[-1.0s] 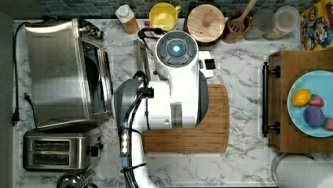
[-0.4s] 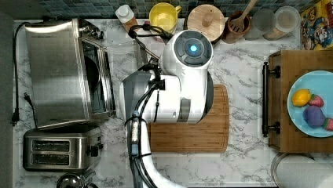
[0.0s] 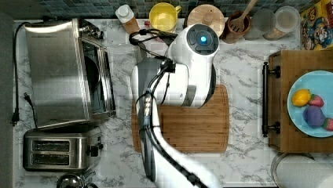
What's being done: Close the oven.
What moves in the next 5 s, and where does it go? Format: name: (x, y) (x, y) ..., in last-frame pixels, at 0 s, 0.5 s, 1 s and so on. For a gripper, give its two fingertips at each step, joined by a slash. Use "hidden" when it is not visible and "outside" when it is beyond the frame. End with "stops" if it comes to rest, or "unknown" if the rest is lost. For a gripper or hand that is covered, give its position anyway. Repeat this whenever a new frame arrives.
glass toaster oven door: (129, 78) (129, 78) (129, 78) (129, 78) (129, 78) (129, 78) (129, 78) (129, 78) (128, 78) (119, 78) (109, 79)
gripper: (169, 71)/(164, 70) (154, 72)/(150, 72) (158, 72)/(155, 72) (165, 63)/(161, 63) (156, 70)/(153, 70) (152, 72)/(149, 72) (152, 76)/(149, 75) (152, 76)/(149, 76) (149, 76)/(146, 75) (136, 72)/(133, 74) (115, 66)/(111, 67)

